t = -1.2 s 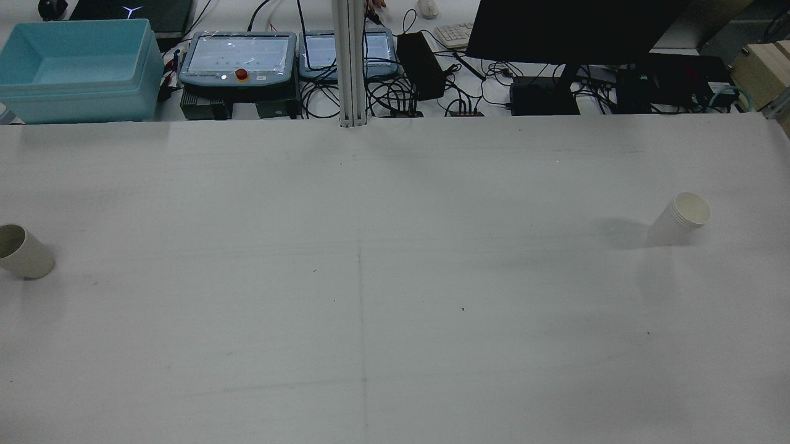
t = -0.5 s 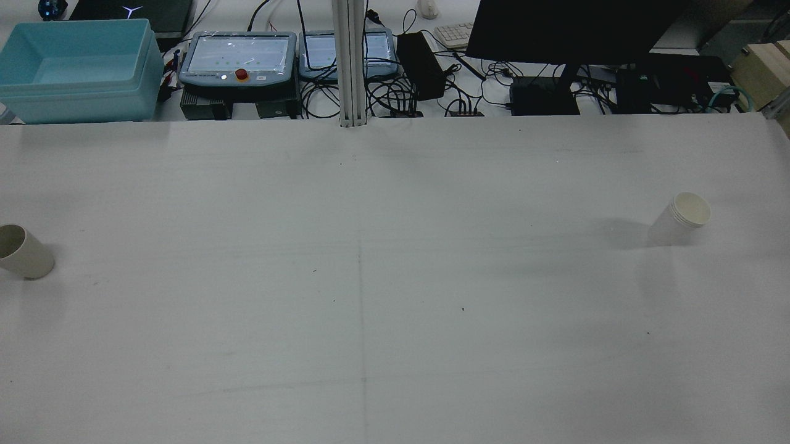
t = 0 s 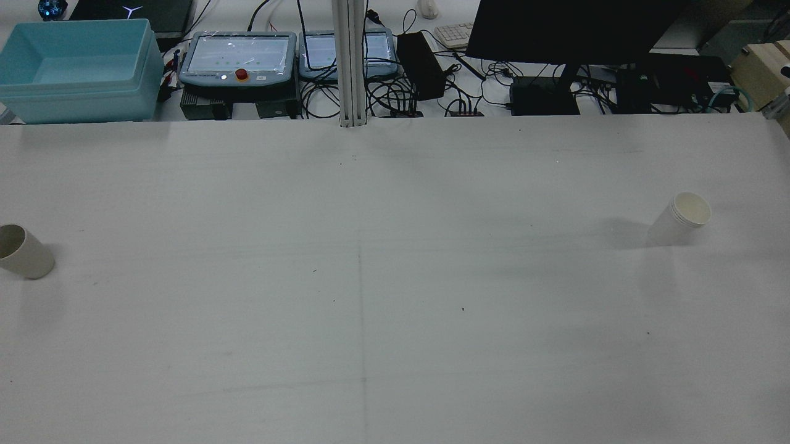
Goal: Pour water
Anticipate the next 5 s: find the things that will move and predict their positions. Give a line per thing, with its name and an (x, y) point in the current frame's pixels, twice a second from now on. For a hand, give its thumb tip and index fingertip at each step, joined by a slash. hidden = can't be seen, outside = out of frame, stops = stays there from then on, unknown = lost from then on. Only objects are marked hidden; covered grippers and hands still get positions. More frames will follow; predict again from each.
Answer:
beige paper cup: (25, 252) (25, 252) (25, 252) (25, 252) (24, 252) (24, 251) (26, 247) (26, 240) (28, 232) (41, 222) (49, 215)
left robot hand: outside outside outside (0, 280)/(7, 192) (10, 280)/(27, 197) (26, 275)/(48, 196) (32, 272)/(55, 198) (36, 265)/(59, 199) (43, 252)/(66, 195) (56, 242)/(81, 186) (65, 237)/(90, 180)
right robot hand: (789, 111)/(781, 72) (788, 111)/(768, 72) (788, 111)/(769, 72) (788, 111)/(767, 72) (788, 109)/(768, 70) (789, 108)/(769, 66) (789, 109)/(771, 68) (789, 113)/(776, 71) (789, 152)/(779, 107) (789, 216)/(770, 165) (754, 233)/(733, 177)

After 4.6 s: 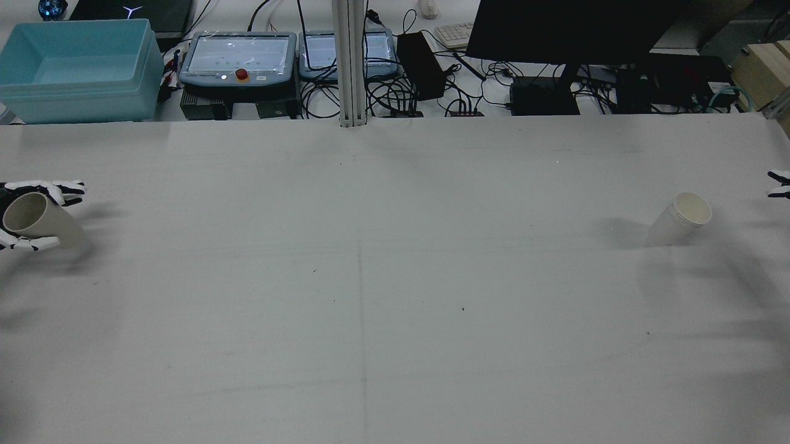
beige paper cup: (43, 220) (50, 214) (53, 210) (43, 213) (40, 213) (60, 202) (159, 189) (199, 195) (227, 200) (234, 193) (225, 197)
white paper cup: (680, 218) (680, 218) (676, 215) (651, 208) (627, 187) (625, 138) (614, 39) (477, 21) (342, 37) (325, 96) (402, 80)
left robot hand: (59, 241)/(84, 184) (66, 236)/(91, 179) (69, 233)/(95, 176) (59, 236)/(84, 178) (56, 235)/(83, 175) (77, 223)/(106, 161) (173, 213)/(202, 156) (212, 221)/(242, 163) (240, 225)/(270, 167) (247, 219)/(278, 159) (238, 223)/(269, 163)
right robot hand: (789, 226)/(768, 173) (746, 235)/(725, 178) (700, 234)/(683, 179) (656, 227)/(640, 179) (632, 210)/(611, 162) (625, 164)/(600, 112) (607, 69)/(583, 17) (486, 41)/(462, 3) (365, 54)/(336, 10) (344, 125)/(305, 31) (421, 109)/(384, 15)

